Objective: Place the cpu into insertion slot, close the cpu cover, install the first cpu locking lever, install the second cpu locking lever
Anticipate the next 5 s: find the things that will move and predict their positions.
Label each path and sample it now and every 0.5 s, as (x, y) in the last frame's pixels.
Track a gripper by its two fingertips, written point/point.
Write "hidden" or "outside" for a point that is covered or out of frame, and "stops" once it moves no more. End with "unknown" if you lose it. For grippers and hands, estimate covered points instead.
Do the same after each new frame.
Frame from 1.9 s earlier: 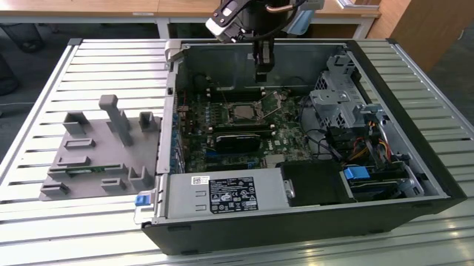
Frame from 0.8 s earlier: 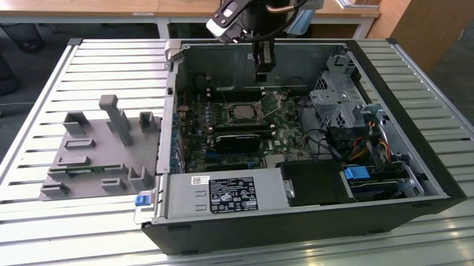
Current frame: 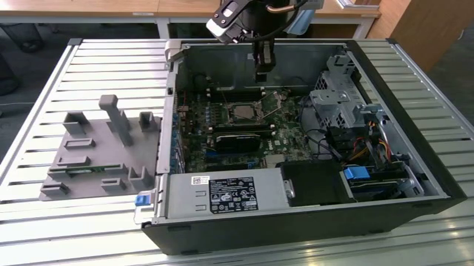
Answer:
gripper: (261, 82)/(261, 82) (261, 82)/(261, 82) (265, 83)/(265, 82) (265, 82)/(265, 82) (265, 83)/(265, 82) (267, 83)/(267, 83) (270, 82)/(270, 82) (272, 82)/(272, 82) (274, 83)/(274, 83) (274, 84)/(274, 84) (275, 88)/(275, 88)

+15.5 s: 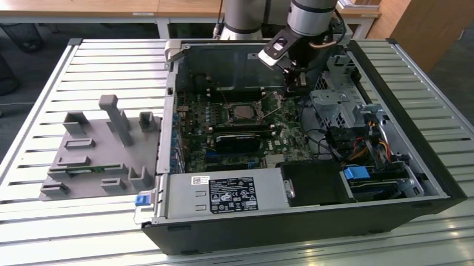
metal CPU socket cover: (271, 103) (271, 103) (271, 103) (271, 103) (271, 103) (271, 103) (269, 102) (267, 101) (265, 100) (262, 100) (261, 100)
gripper: (288, 98)/(288, 98) (288, 99)/(288, 99) (288, 100)/(288, 100) (288, 101)/(288, 101) (288, 102)/(287, 102) (285, 102)/(285, 102) (281, 102)/(281, 102) (277, 102)/(277, 102) (273, 102)/(273, 102) (270, 102)/(270, 102) (268, 103)/(268, 102)

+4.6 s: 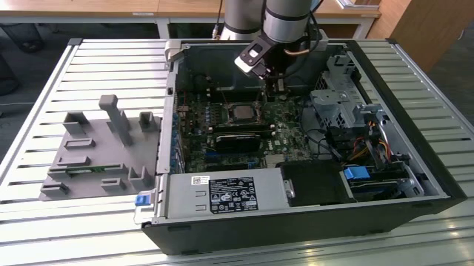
metal CPU socket cover: (261, 100) (261, 100) (260, 100) (258, 100) (257, 100) (255, 100) (253, 101) (251, 102) (250, 104) (248, 105) (246, 107)
gripper: (269, 102)/(269, 102) (268, 103)/(268, 103) (266, 103)/(266, 103) (264, 104)/(264, 103) (262, 104)/(262, 104) (258, 105)/(258, 104) (254, 106)/(254, 105) (253, 107)/(252, 107) (249, 108)/(249, 108) (243, 109)/(243, 109) (240, 110)/(240, 110)

